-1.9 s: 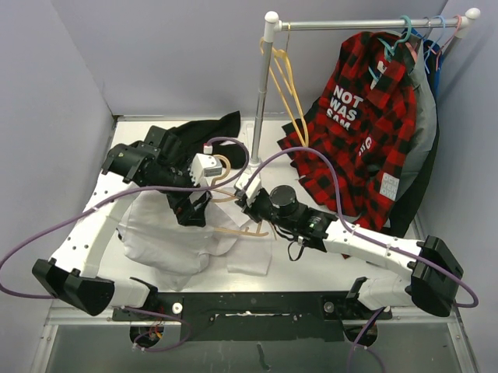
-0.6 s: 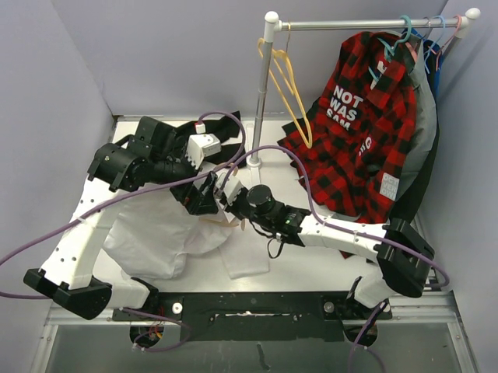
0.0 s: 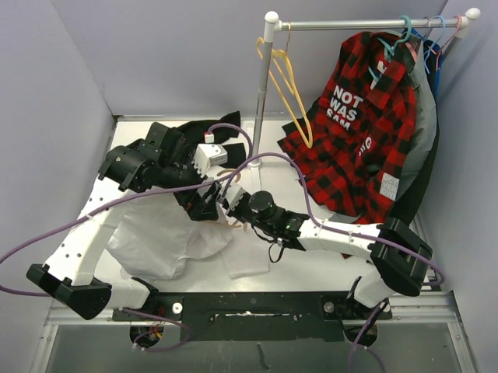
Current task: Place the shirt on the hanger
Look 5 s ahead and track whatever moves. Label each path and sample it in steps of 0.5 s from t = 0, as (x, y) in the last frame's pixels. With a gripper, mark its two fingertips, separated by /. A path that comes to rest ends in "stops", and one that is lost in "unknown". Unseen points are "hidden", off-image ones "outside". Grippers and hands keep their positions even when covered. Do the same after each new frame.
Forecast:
white shirt: (179, 232) (177, 226) (182, 235) (188, 243) (188, 243) (187, 243) (186, 244) (184, 240) (180, 237) (176, 235) (175, 230)
beige wooden hanger: (215, 207) (215, 206) (217, 218) (216, 225) (216, 224) (224, 217) (219, 213) (209, 209) (206, 204) (206, 202) (207, 200)
robot's left gripper: (204, 195)/(218, 217) (209, 185)/(221, 209) (217, 161)/(226, 194) (195, 182)/(204, 204) (200, 188)/(205, 208) (200, 200)/(204, 219) (196, 199)/(200, 221) (175, 203)/(189, 235) (186, 211)/(198, 240) (188, 208)/(206, 231) (194, 217)/(194, 218)
robot's right gripper: (227, 200)/(229, 198) (228, 196)/(230, 193) (243, 218)/(244, 216) (244, 216)/(245, 214) (249, 206)/(250, 204) (261, 198)/(262, 195) (249, 204)/(250, 202) (237, 201)/(238, 199) (233, 198)/(235, 196) stops

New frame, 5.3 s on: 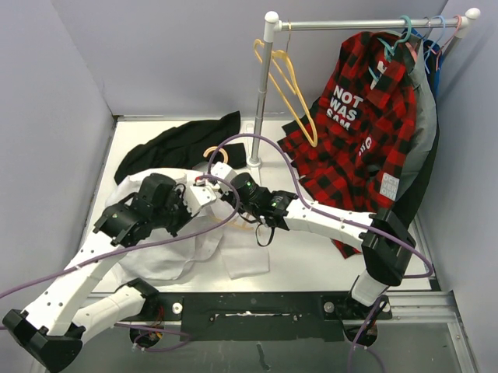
beige wooden hanger: (208, 199) (209, 199) (210, 199) (210, 198) (209, 197) (205, 196) (198, 201) (198, 202) (204, 201) (204, 204) (199, 216)
robot's left gripper: (190, 218)/(190, 219) (184, 203)/(197, 233) (194, 199)/(204, 224) (194, 213)/(195, 214) (168, 233)/(168, 234) (164, 210)/(169, 240) (176, 205)/(177, 236) (159, 180)/(161, 207) (154, 190)/(154, 203) (153, 189)/(153, 190) (153, 177)/(153, 178)
robot's right gripper: (234, 195)/(235, 193) (234, 195)/(236, 193) (236, 194)/(237, 192) (237, 196)/(239, 195) (235, 195)/(237, 193) (229, 193)/(230, 192) (224, 199)/(225, 197) (223, 200)/(225, 198) (230, 199)/(231, 197) (230, 203)/(232, 200) (227, 209)/(228, 207)

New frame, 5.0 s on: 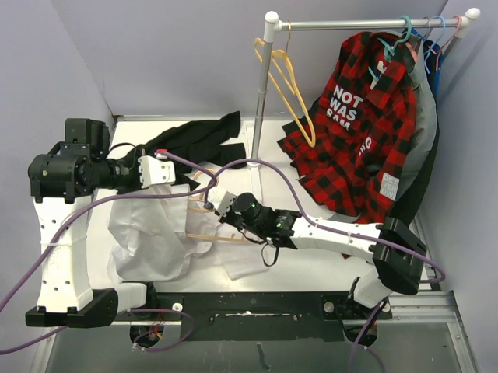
white shirt: (168, 233) (164, 236) (161, 238) (154, 243) (156, 242) (154, 241) (155, 240) (156, 238) (157, 237) (159, 242) (158, 250)
beige wooden hanger: (198, 217) (196, 215) (194, 214) (186, 214) (188, 211) (188, 211) (188, 211) (189, 211) (189, 212) (190, 220) (191, 229)
robot's left gripper: (153, 177)/(153, 179) (152, 182)/(153, 184) (149, 186)/(150, 187) (158, 191)/(158, 193) (152, 190)/(154, 210) (157, 162)/(165, 199) (188, 175)/(192, 204) (181, 174)/(187, 201) (183, 197)/(187, 209) (185, 195)/(187, 205) (188, 212)/(189, 221)
robot's right gripper: (227, 209)/(228, 207) (217, 207)/(218, 205) (219, 208)/(220, 206) (203, 207)/(205, 204) (211, 203)/(212, 201) (209, 202)/(211, 200) (210, 203)/(212, 201) (211, 203)/(213, 201) (212, 203)/(213, 201) (210, 206)/(211, 203) (212, 217)/(213, 215)

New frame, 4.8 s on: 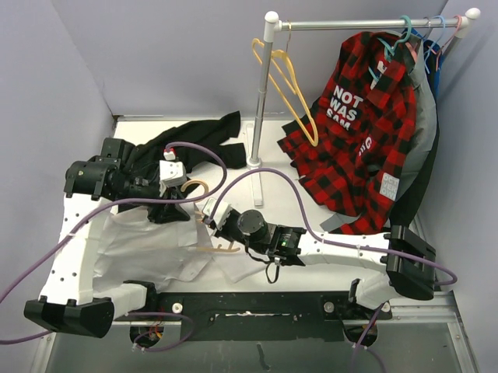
white shirt: (157, 249) (159, 250) (157, 254) (162, 252) (165, 250) (165, 249) (164, 249) (165, 248) (168, 246) (174, 242) (176, 242)
beige wooden hanger: (191, 228) (192, 231) (192, 233) (200, 229) (204, 220) (205, 215) (205, 216) (205, 214) (205, 210) stops
robot's left gripper: (189, 209)/(190, 217) (188, 217)/(189, 219) (184, 221)/(185, 224) (182, 208)/(183, 213) (177, 214)/(178, 218) (177, 208)/(178, 213) (176, 209)/(177, 213) (176, 210)/(177, 214) (174, 199)/(175, 203) (178, 198)/(178, 201) (173, 196)/(174, 200)
robot's right gripper: (211, 216)/(212, 214) (213, 218)/(214, 216) (208, 221)/(225, 196) (281, 174)/(299, 161) (271, 213)/(274, 200) (245, 228)/(250, 222) (226, 226)/(228, 215) (216, 229)/(216, 228) (247, 199)/(247, 199) (246, 203)/(247, 203) (252, 192)/(253, 191)

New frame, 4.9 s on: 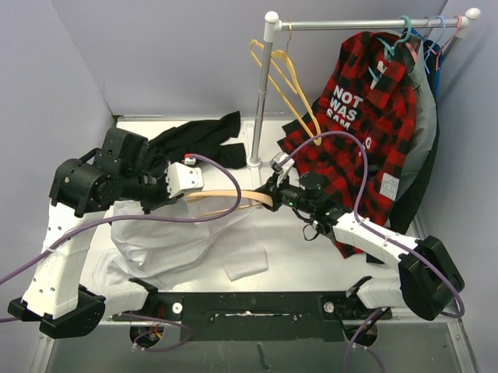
white shirt: (176, 242) (180, 242) (185, 242) (187, 240) (189, 238) (191, 237) (190, 237) (190, 234) (190, 229) (189, 224) (188, 223)
beige wooden hanger: (208, 204) (208, 223) (209, 225) (211, 220) (213, 215) (214, 213) (212, 215) (210, 213) (202, 207) (195, 202) (195, 201)
robot's left gripper: (175, 196)/(175, 200) (177, 205)/(178, 206) (179, 217)/(180, 218) (174, 201)/(175, 203) (175, 207)/(176, 208) (173, 209)/(173, 210) (172, 209)/(173, 211) (177, 202)/(178, 203) (176, 183)/(177, 184) (172, 177)/(173, 178) (174, 177)/(175, 178)
robot's right gripper: (253, 193)/(254, 193) (259, 196)/(260, 195) (272, 201)/(273, 200) (276, 203)/(277, 202) (276, 204)/(277, 203) (279, 199)/(281, 198) (279, 201)/(280, 200) (257, 199)/(258, 198) (220, 193)/(221, 192) (194, 205)/(196, 203) (220, 224)/(229, 195)

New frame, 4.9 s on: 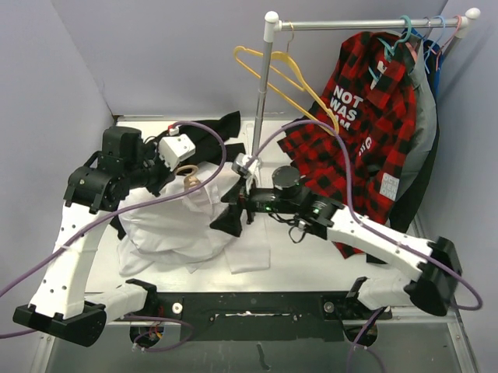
white shirt: (188, 222) (193, 228) (193, 241) (192, 247) (192, 251) (191, 251) (190, 250) (190, 251) (188, 250) (185, 249) (189, 247)
beige wooden hanger: (194, 199) (201, 212) (197, 237) (197, 249) (198, 252) (196, 251) (194, 251) (193, 250) (193, 248) (196, 241) (207, 236)
robot's left gripper: (173, 175)/(174, 176) (176, 192)/(176, 193) (172, 220)/(172, 222) (171, 238)/(171, 239) (171, 237)/(171, 239) (167, 232)/(167, 234) (167, 238)/(167, 239) (167, 237)/(168, 238) (169, 228)/(169, 229) (171, 222)/(171, 223) (172, 216)/(172, 218)
robot's right gripper: (210, 225)/(220, 200) (270, 181)/(277, 152) (242, 201)/(232, 176) (237, 228)/(221, 205) (231, 252)/(215, 235) (242, 231)/(241, 230) (251, 242)/(245, 219) (235, 235)/(224, 211) (229, 251)/(219, 231) (227, 261)/(220, 240) (221, 251)/(221, 238)

